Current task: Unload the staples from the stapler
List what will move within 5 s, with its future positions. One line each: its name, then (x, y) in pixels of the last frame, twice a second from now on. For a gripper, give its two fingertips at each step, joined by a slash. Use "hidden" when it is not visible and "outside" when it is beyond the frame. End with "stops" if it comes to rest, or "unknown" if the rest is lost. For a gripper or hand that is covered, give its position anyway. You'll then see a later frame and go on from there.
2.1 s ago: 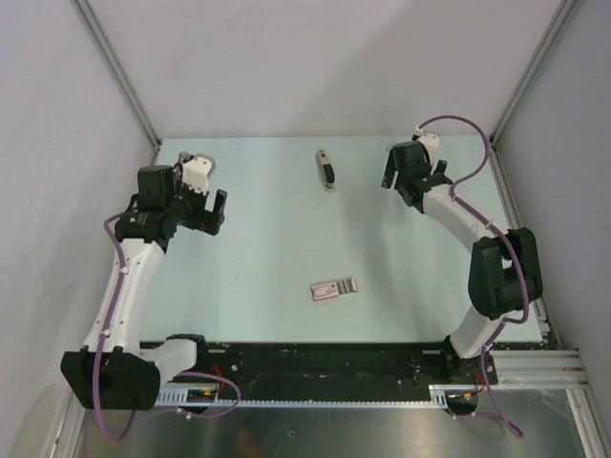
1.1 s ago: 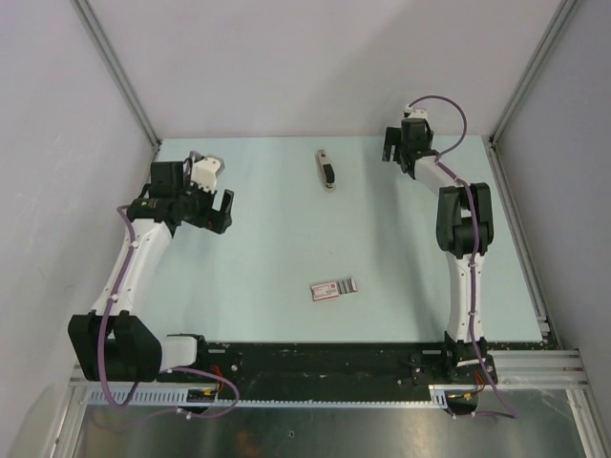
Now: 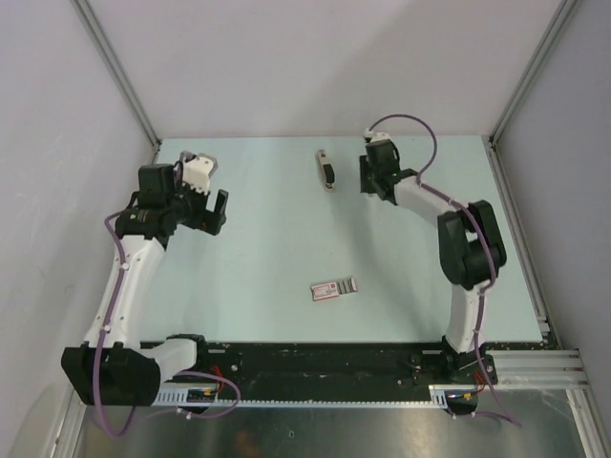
light blue stapler: (368, 182) (292, 221) (269, 280) (268, 283) (268, 283) (268, 283) (266, 279) (270, 277) (272, 278) hidden hidden
robot's left gripper: (193, 205)/(224, 218) (177, 210)/(211, 222) (174, 213)/(208, 223) (174, 213)/(208, 223) (173, 213)/(207, 223) (169, 210)/(203, 220) (167, 209)/(202, 219) (167, 209)/(202, 219) (168, 209)/(202, 220) (167, 211)/(202, 222) (169, 215)/(203, 227)
robot's right gripper: (365, 184)/(374, 183) (291, 230)/(298, 224) (271, 282)/(274, 273) (272, 287)/(278, 271) (262, 279)/(285, 262) (266, 308)/(281, 301) (278, 280)/(293, 277) (280, 259)/(295, 258) (264, 276)/(287, 268) (267, 284)/(288, 275) (270, 283)/(279, 279)

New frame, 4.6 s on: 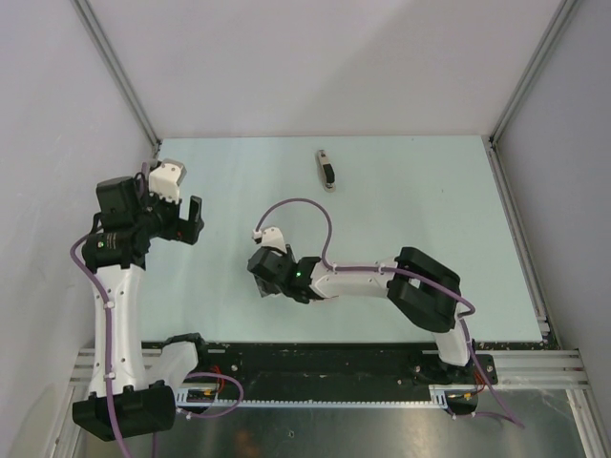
light blue stapler: hidden hidden (235, 239) (237, 238) (239, 237) (240, 235) (239, 235) (244, 240) (248, 248) (252, 252) (253, 248)
robot's left gripper: (167, 211)/(202, 223) (173, 216)/(207, 227) (203, 237)/(228, 249) (219, 247)/(239, 263) (225, 251)/(239, 263) (228, 252)/(239, 263) (231, 256)/(232, 257) (227, 255)/(227, 255) (218, 258)/(218, 259) (216, 249)/(217, 250) (219, 236)/(233, 255)
robot's right gripper: (264, 283)/(283, 274) (269, 280)/(277, 276) (241, 249)/(250, 247) (240, 251)/(249, 251) (239, 244)/(247, 244) (238, 245)/(246, 246) (234, 249)/(241, 250) (237, 257)/(245, 258) (247, 270)/(254, 268) (253, 275)/(259, 272) (254, 262)/(260, 260)

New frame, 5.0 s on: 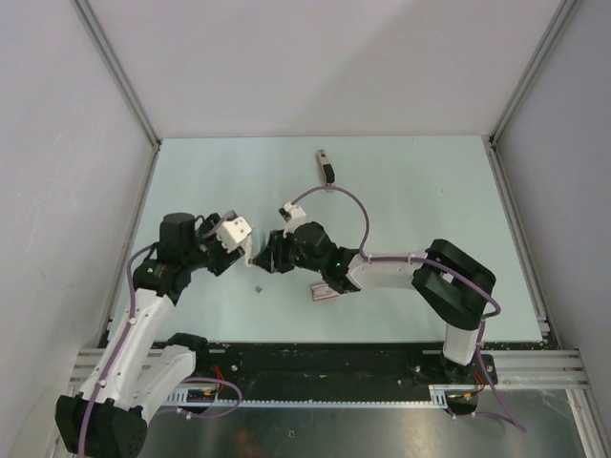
light blue stapler: (253, 247) (259, 238) hidden hidden hidden (253, 253) (253, 253) (253, 253) (253, 253) (248, 256) (238, 261)
beige and black stapler: (326, 170) (326, 170) (326, 170) (326, 170) (326, 170) (326, 170) (326, 170) (327, 169) (328, 175) (326, 196) (317, 225)
robot's left gripper: (220, 235)/(235, 254) (203, 206)/(233, 227) (197, 205)/(229, 222) (193, 206)/(226, 222) (166, 201)/(203, 208) (175, 202)/(210, 209) (211, 210)/(241, 222) (235, 209)/(262, 222) (252, 216)/(275, 234) (253, 235)/(271, 258) (240, 249)/(256, 273)
robot's right gripper: (255, 260)/(262, 258) (262, 251)/(270, 249) (266, 266)/(274, 262) (259, 271)/(269, 265) (254, 286)/(268, 277) (277, 194)/(302, 188) (326, 174)/(350, 171) (322, 171)/(339, 169) (323, 167)/(330, 166) (327, 196)/(334, 195) (309, 228)/(316, 227)

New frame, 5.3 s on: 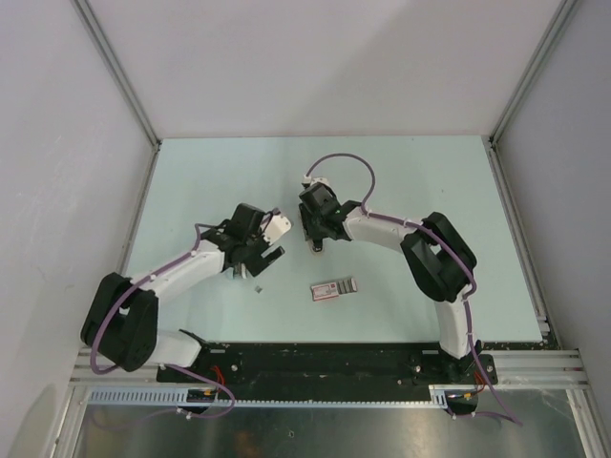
beige and black stapler: (312, 232) (311, 234) (304, 220) (299, 214) (298, 219) (298, 219) (303, 222) (313, 230) (322, 239) (325, 243) (329, 249)
robot's left gripper: (240, 238)/(260, 263) (243, 230)/(265, 253) (258, 238)/(280, 257) (273, 244)/(291, 260) (278, 239)/(292, 252) (283, 246)/(286, 249) (275, 242)/(277, 244) (274, 237)/(275, 239) (273, 233)/(274, 235) (274, 229)/(275, 231) (272, 235)/(272, 236)
robot's right gripper: (308, 234)/(319, 232) (308, 238)/(316, 236) (306, 233)/(314, 234) (294, 223)/(301, 226) (289, 227)/(296, 230) (288, 230)/(295, 233) (298, 237)/(304, 239) (312, 251)/(318, 249) (321, 262)/(328, 259) (323, 262)/(330, 260) (334, 254)/(341, 252)

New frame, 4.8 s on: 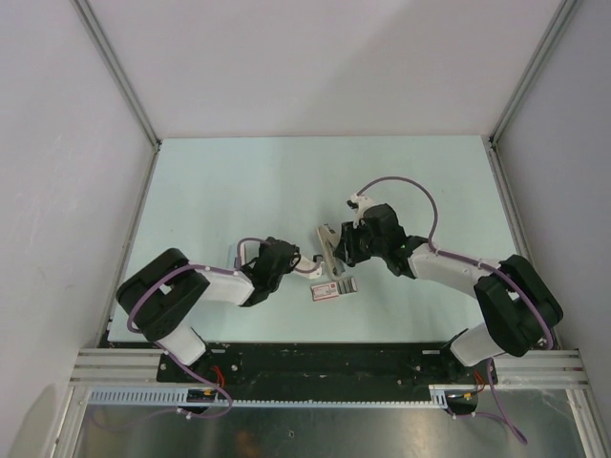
beige and black stapler: (329, 250) (327, 247) (317, 230) (310, 221) (307, 220) (307, 221) (314, 231) (319, 242) (321, 242) (319, 235) (321, 214)
robot's left gripper: (272, 237)/(272, 238) (280, 219)/(282, 223) (280, 226)/(291, 238) (292, 243)/(304, 258) (295, 251)/(298, 256) (282, 243)/(284, 245) (277, 227)/(279, 230) (275, 218)/(276, 221) (272, 217)/(273, 220) (268, 215)/(269, 218) (300, 230)/(303, 235)
robot's right gripper: (334, 253)/(341, 251) (332, 250)/(339, 248) (319, 233)/(327, 233) (309, 226)/(316, 227) (302, 228)/(309, 229) (300, 233)/(307, 234) (305, 252)/(311, 250) (317, 261)/(324, 259) (324, 262)/(330, 260) (325, 268)/(331, 266) (311, 222)/(317, 222)

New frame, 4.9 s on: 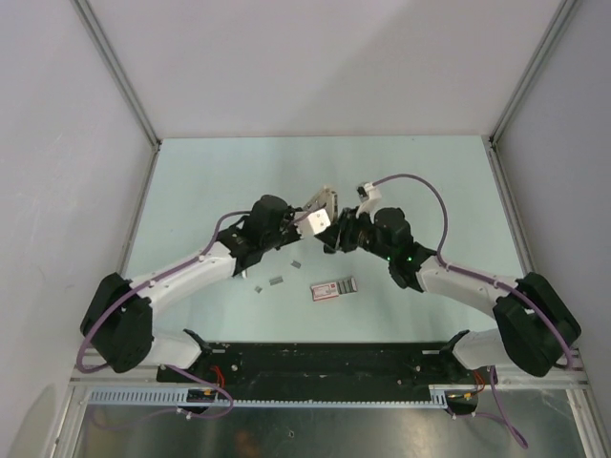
beige and black stapler: (324, 216) (311, 208) (303, 209) (302, 218) stops
long gray staple strip: (276, 281) (276, 281) (276, 281) (276, 281) hidden hidden hidden hidden hidden hidden (288, 192)
robot's left gripper: (290, 221)/(292, 226) (290, 232)/(302, 255) (258, 217)/(279, 244) (267, 251)/(280, 280) (271, 268)/(280, 292) (277, 271)/(283, 287) (282, 276)/(284, 281) (281, 273)/(284, 282) (282, 279)/(283, 281) (281, 279)/(282, 280) (302, 217)/(302, 218)
robot's right gripper: (317, 233)/(322, 232) (307, 212)/(313, 212) (301, 210)/(309, 208) (301, 224)/(308, 221) (295, 216)/(305, 213) (305, 201)/(308, 201) (322, 207)/(322, 207) (329, 209)/(329, 209) (331, 209)/(331, 209) (332, 209)/(332, 209) (337, 202)/(344, 201)

